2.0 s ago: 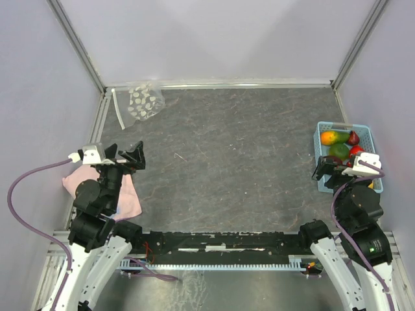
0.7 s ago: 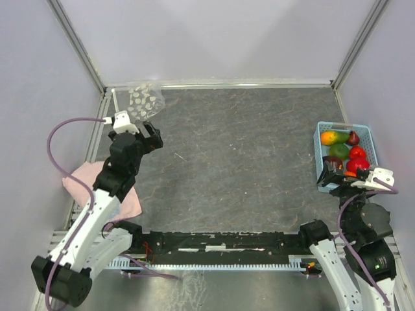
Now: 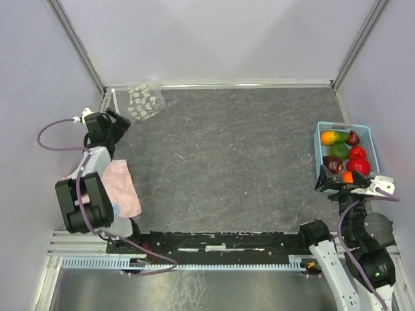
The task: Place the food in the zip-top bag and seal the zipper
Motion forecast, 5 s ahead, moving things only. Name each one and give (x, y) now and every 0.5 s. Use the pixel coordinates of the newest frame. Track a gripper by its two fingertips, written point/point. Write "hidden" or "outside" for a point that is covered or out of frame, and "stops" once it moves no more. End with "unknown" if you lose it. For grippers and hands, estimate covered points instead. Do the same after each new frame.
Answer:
clear dotted zip-top bag: (137, 104) (138, 104) (139, 104) (143, 104) (157, 105) (171, 110) (192, 124) (212, 138) (225, 147) stops
robot's left gripper: (117, 135)/(128, 121) (116, 128)/(123, 115) (125, 123)/(128, 117) (131, 121)/(131, 121) (152, 111)/(152, 111) (172, 114)/(172, 114) (196, 132)/(196, 132) (221, 158)/(221, 158) (224, 167)/(224, 167) stops
robot's right gripper: (322, 163)/(350, 167) (318, 164)/(346, 165) (315, 163)/(343, 164) (308, 161)/(335, 160) (294, 159)/(319, 154) (273, 157)/(293, 152) (258, 148)/(276, 145) (253, 145)/(269, 148) (255, 140)/(267, 146) (251, 137)/(260, 144) (250, 136)/(256, 142)

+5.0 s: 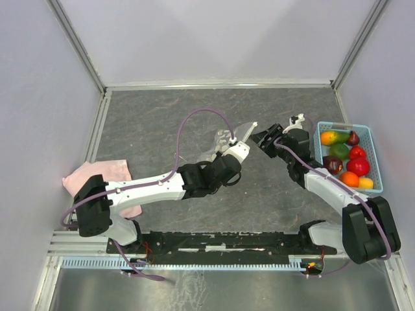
robot's left gripper: (225, 167)/(225, 167) (226, 168)/(226, 168) (226, 168)/(226, 168) (226, 168)/(226, 168) (226, 169)/(226, 169) (226, 169)/(226, 169) (227, 170)/(227, 170) (229, 173)/(229, 173) (229, 175)/(229, 175) (229, 174)/(230, 174) (229, 169)/(239, 178)
robot's right gripper: (249, 137)/(256, 142) (252, 134)/(259, 140) (253, 138)/(257, 142) (252, 138)/(257, 142) (253, 138)/(258, 142) (252, 139)/(257, 143) (250, 139)/(254, 143) (248, 140)/(252, 144) (246, 140)/(250, 144) (247, 143)/(248, 143) (246, 142)/(247, 142)

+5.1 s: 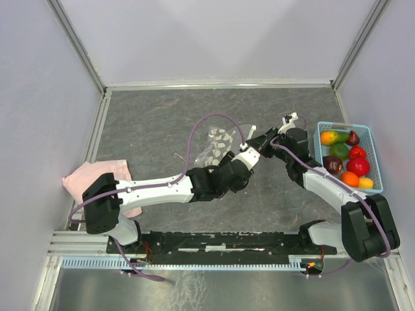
clear dotted zip-top bag: (224, 150) (224, 152) (224, 152) (224, 152) (223, 149) (223, 148) (226, 151) (230, 154) (233, 149) (235, 152) (233, 153)
robot's left gripper: (229, 167)/(240, 176) (227, 160)/(240, 169) (227, 163)/(237, 170) (227, 165)/(235, 170) (228, 169)/(233, 173) (230, 169)/(230, 169) (230, 167)/(230, 167) (228, 164)/(228, 164) (216, 157)/(217, 157) (222, 155)/(235, 161) (222, 153)/(234, 158)
robot's right gripper: (246, 142)/(246, 142) (245, 143)/(245, 143) (245, 144)/(245, 144) (245, 144)/(245, 144) (244, 144)/(244, 144) (242, 144)/(246, 146) (240, 157)/(245, 160) (241, 160)/(242, 161) (247, 153)/(247, 153) (243, 149)/(243, 149) (241, 151)/(241, 151)

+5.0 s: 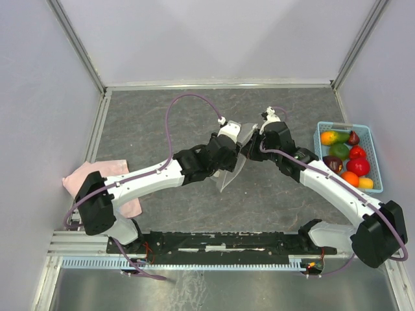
clear dotted zip-top bag: (233, 154) (230, 149) (225, 149) (219, 152) (217, 152) (216, 152) (217, 153) (217, 153) (214, 151) (210, 152) (208, 153)
robot's left gripper: (222, 153)/(235, 158) (211, 149)/(213, 149) (206, 149)/(206, 149) (215, 156)/(215, 156) (215, 157)/(215, 157) (215, 156)/(215, 156) (208, 153)/(217, 154) (209, 148)/(212, 148) (198, 143)/(198, 143) (194, 148)/(194, 148) (195, 149)/(195, 149)
robot's right gripper: (241, 151)/(241, 151) (246, 153)/(246, 153) (244, 151)/(246, 151) (238, 146)/(241, 146) (228, 151)/(236, 152) (230, 159)/(230, 159) (228, 155)/(228, 155) (229, 157)/(229, 157) (235, 152)/(235, 152) (230, 154)/(231, 154) (222, 153)/(231, 151)

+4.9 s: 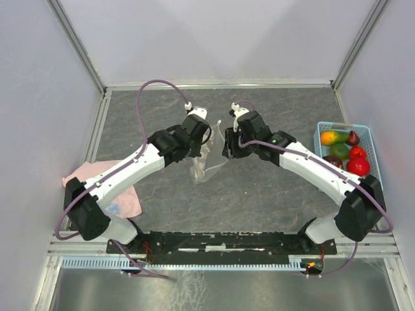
clear dotted zip-top bag: (208, 154) (206, 152) (204, 151) (200, 150) (195, 148) stops
dark red apple: (333, 165) (333, 165) (333, 165) (325, 164) (313, 163) (305, 162) (305, 162) (304, 163) (303, 163) (302, 160) (296, 154)
light blue basket: (348, 157) (348, 158) (348, 158) (341, 158) (327, 159) (321, 157) stops
orange-green mango: (335, 137) hidden hidden hidden hidden hidden (309, 136) stops
green avocado: (339, 152) hidden hidden hidden (320, 152) (314, 150) (314, 150) (314, 150) hidden hidden hidden
bright red apple: (358, 167) (358, 167) (358, 167) (351, 167) (338, 168) (328, 165) (329, 166) (330, 167) (330, 168) (328, 167) (324, 166)
orange: hidden hidden (348, 180) (340, 180) (327, 179) (318, 178) (317, 178) stops
robot's left gripper: (194, 148)/(194, 148) (195, 149)/(195, 149) (194, 149)/(194, 149) (194, 147)/(194, 147) (187, 144)/(187, 144) stops
robot's right gripper: (223, 153)/(230, 151) (254, 139)/(270, 137) (305, 139)/(326, 146) (302, 144)/(321, 151) (284, 144)/(301, 149) (283, 140)/(301, 144) (301, 151)/(322, 159) (297, 155)/(316, 164) (293, 157)/(310, 166) (296, 155)/(311, 164) (285, 148)/(303, 153)

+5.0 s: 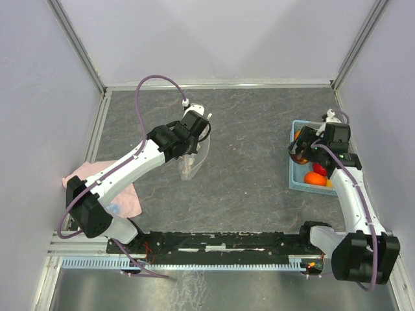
clear dotted zip-top bag: (195, 149) (196, 150) (197, 150) (194, 151) (190, 154) (189, 159) (189, 162) (192, 162) (199, 162) (206, 160) (211, 151)
dark red apple: (299, 154) (260, 147) (222, 139) (213, 140) (211, 144) (212, 148) (212, 155) (211, 160) (209, 163) (210, 163) (214, 157)
robot's left gripper: (188, 145)/(188, 145) (190, 147)/(190, 147) (191, 146)/(191, 146) (189, 145)/(189, 145) (190, 146)/(190, 146) (196, 149)/(196, 149) (200, 150)/(200, 150) (202, 151)/(202, 151) (207, 154)/(207, 154) (210, 153)/(210, 153) (211, 152)/(211, 152)
robot's right gripper: (290, 148)/(308, 154) (252, 142)/(268, 144) (214, 137)/(227, 136) (201, 135)/(213, 135) (202, 140)/(215, 143) (198, 142)/(213, 144) (201, 148)/(218, 148) (202, 150)/(220, 149) (211, 147)/(230, 144) (227, 151)/(243, 148) (225, 159)/(232, 159)

